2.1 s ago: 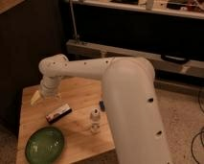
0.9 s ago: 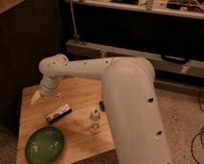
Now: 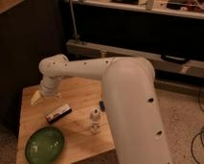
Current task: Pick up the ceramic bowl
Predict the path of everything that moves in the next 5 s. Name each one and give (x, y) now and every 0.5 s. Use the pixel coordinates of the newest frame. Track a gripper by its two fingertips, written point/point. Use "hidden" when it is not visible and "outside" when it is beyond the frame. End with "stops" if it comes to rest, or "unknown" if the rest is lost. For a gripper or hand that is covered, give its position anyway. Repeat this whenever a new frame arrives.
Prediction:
green ceramic bowl: (45, 146) (45, 146) (45, 146) (45, 146) (45, 146) (45, 146) (45, 146) (45, 146) (44, 147) (37, 149) (34, 147)
robot's right gripper: (33, 105)/(57, 100) (36, 110)/(60, 105) (32, 125)/(56, 117) (42, 127)/(65, 118) (43, 128)/(63, 118) (42, 131)/(62, 119) (41, 134)/(61, 122) (38, 137)/(57, 126) (42, 139)/(53, 131) (47, 133)/(49, 132) (46, 132)/(47, 131)

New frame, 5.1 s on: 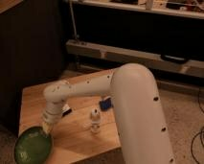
robot's right gripper: (46, 132)/(48, 131) (46, 132)/(47, 131) (46, 132)/(47, 131) (46, 132)/(47, 131) (46, 132)/(47, 131) (46, 132)/(47, 131) (43, 134)/(49, 130) (37, 138)/(55, 126) (35, 139)/(55, 125) (35, 139)/(54, 124) (40, 137)/(47, 131)

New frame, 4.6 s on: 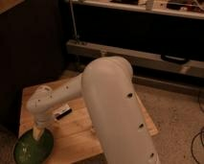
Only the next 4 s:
green ceramic bowl: (33, 147) (32, 149) (31, 150) (30, 151) (30, 151) (30, 151) (30, 151) (30, 150) (25, 146)
robot's right gripper: (36, 138)/(53, 124) (40, 137)/(46, 132) (42, 138)/(43, 137) (43, 137)/(45, 136) (43, 136)/(45, 135) (43, 136)/(44, 135) (43, 136)/(44, 135) (42, 137)/(45, 134) (29, 136)/(47, 123)

